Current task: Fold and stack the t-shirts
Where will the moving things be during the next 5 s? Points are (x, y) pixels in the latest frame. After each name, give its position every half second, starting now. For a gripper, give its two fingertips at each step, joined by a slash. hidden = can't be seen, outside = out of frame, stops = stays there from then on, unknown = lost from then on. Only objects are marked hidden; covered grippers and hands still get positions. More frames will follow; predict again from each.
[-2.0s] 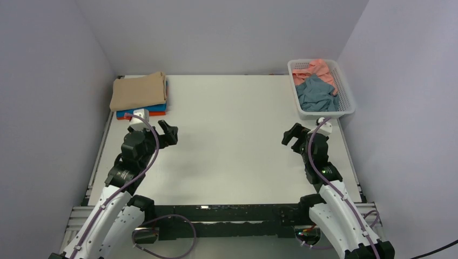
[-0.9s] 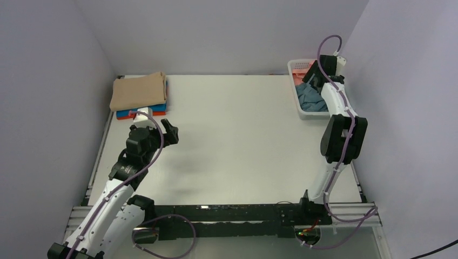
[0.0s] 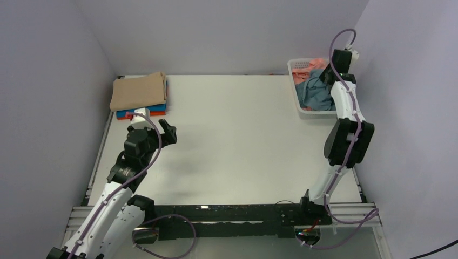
blue-grey t-shirt: (316, 91) (307, 76) (232, 96) (222, 137) (229, 146) (230, 147) (228, 147) (219, 139) (213, 114) (210, 128) (217, 147)
robot's left gripper: (154, 132)/(174, 127) (153, 131)/(173, 127) (149, 137)/(169, 130) (151, 146)/(170, 137) (169, 152)/(187, 145) (192, 147)/(192, 147) (187, 143)/(187, 143) (175, 124)/(175, 124) (120, 91)/(120, 91) (63, 92)/(63, 92) (138, 79)/(147, 75)
robot's right gripper: (324, 79)/(325, 79) (311, 45)/(312, 46) (239, 57)/(240, 56) (256, 112)/(274, 116) (263, 125)/(282, 125) (260, 126)/(276, 128) (256, 138)/(264, 139) (276, 118)/(276, 118) (309, 80)/(309, 80) (347, 71)/(347, 71) (292, 73)/(293, 73)

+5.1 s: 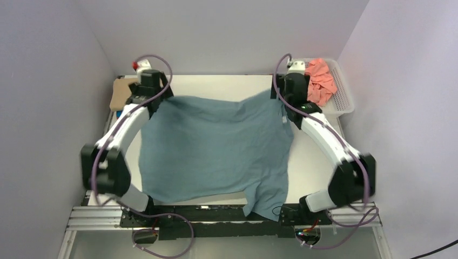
blue-grey t-shirt: (219, 150) (225, 146) (227, 144) (228, 141) (228, 129) stops
robot's left gripper: (146, 98)/(165, 91) (159, 116)/(177, 109) (175, 141)/(193, 135) (181, 141)/(197, 133) (178, 121)/(194, 113) (152, 159)/(169, 147) (155, 155)/(161, 150) (165, 151)/(165, 151) (158, 156)/(158, 156) (157, 159)/(157, 159) (158, 155)/(158, 155)
robot's right gripper: (277, 87)/(296, 89) (267, 102)/(286, 105) (265, 124)/(282, 128) (258, 136)/(274, 141) (255, 117)/(271, 121) (265, 122)/(282, 128) (266, 126)/(282, 131) (268, 137)/(286, 143) (264, 178)/(282, 180) (267, 186)/(279, 187) (270, 171)/(270, 171)

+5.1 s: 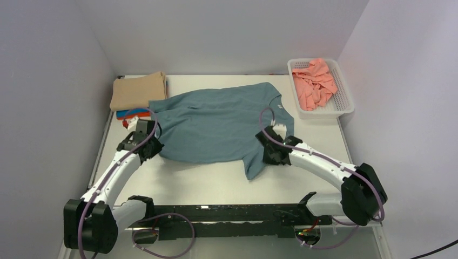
blue-grey t-shirt: (226, 127) (222, 108) (218, 116) (214, 144) (220, 151) (225, 160) (224, 161) (222, 166) stops
robot's left gripper: (157, 149)/(157, 149) (135, 100)/(135, 100) (74, 83)/(74, 83) (50, 89)/(50, 89) (154, 90)/(154, 90) (165, 109)/(165, 109) (161, 110)/(161, 110) (159, 122)/(159, 122) (155, 131)/(156, 131) (149, 138)/(167, 129) (164, 138)/(180, 129)
robot's right gripper: (269, 160)/(269, 160) (294, 88)/(294, 88) (346, 46)/(346, 46) (374, 40)/(374, 40) (292, 59)/(292, 59) (267, 98)/(267, 98) (274, 95)/(274, 95) (281, 125)/(281, 125) (280, 166)/(282, 167) (270, 156)/(289, 161) (262, 138)/(279, 143)

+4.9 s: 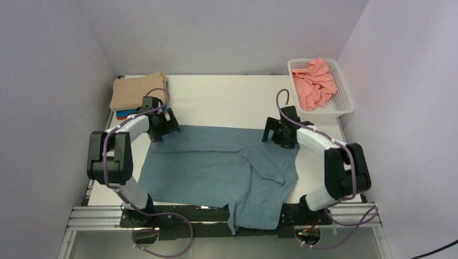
blue-grey t-shirt: (222, 170) (225, 156) (228, 147) (228, 147) (228, 147) (228, 147) (229, 147) (229, 147) (229, 147) (229, 147) (228, 144)
robot's left gripper: (164, 139)/(180, 130) (165, 128)/(181, 119) (166, 119)/(181, 109) (158, 123)/(175, 113) (149, 180)/(164, 165) (154, 176)/(160, 169) (157, 168)/(157, 168) stops
robot's right gripper: (263, 140)/(280, 145) (261, 122)/(278, 126) (261, 112)/(278, 114) (262, 115)/(280, 116) (263, 139)/(282, 140) (263, 139)/(282, 139) (258, 148)/(277, 146) (246, 201)/(255, 194) (250, 207)/(256, 202) (253, 205)/(253, 205) (259, 174)/(259, 174)

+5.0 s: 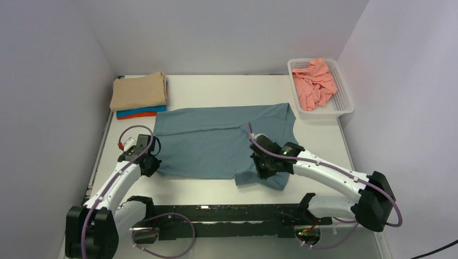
blue-grey t-shirt: (228, 144) (226, 137) (225, 133) stops
robot's left gripper: (155, 169)/(155, 169) (156, 150)/(156, 150) (157, 140)/(157, 140) (158, 133)/(158, 133) (153, 133)/(167, 121) (170, 128)/(186, 118) (171, 131)/(187, 123) (170, 132)/(187, 123) (169, 132)/(185, 123) (167, 132)/(183, 123) (171, 117)/(188, 110)
robot's right gripper: (259, 176)/(259, 176) (263, 142)/(263, 142) (268, 125)/(268, 125) (268, 116)/(268, 116) (257, 110)/(274, 106) (245, 122)/(263, 121) (252, 109)/(269, 110) (247, 115)/(262, 105) (261, 118)/(274, 106) (277, 104)/(292, 94) (261, 108)/(281, 106)

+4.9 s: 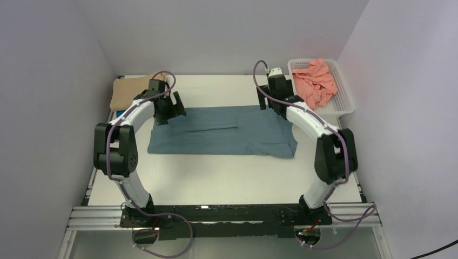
blue-grey t-shirt: (223, 131) (222, 130) (223, 128) (229, 132) (229, 132) (229, 132) (229, 132) (229, 137) (231, 130) (232, 121) (232, 117)
robot's left gripper: (169, 123)/(185, 115) (177, 120)/(193, 113) (193, 150)/(210, 144) (215, 168)/(232, 163) (200, 167)/(218, 165) (192, 186)/(204, 186) (200, 185)/(200, 185) (198, 189)/(198, 189) (204, 172)/(204, 172) (206, 132)/(206, 132) (209, 119)/(209, 119)
robot's right gripper: (266, 103)/(285, 99) (251, 142)/(268, 147) (246, 99)/(259, 104) (236, 83)/(246, 88) (245, 92)/(259, 93) (244, 162)/(261, 160) (245, 189)/(256, 186) (251, 196)/(251, 196) (249, 178)/(249, 178) (250, 136)/(250, 136) (255, 125)/(255, 125)

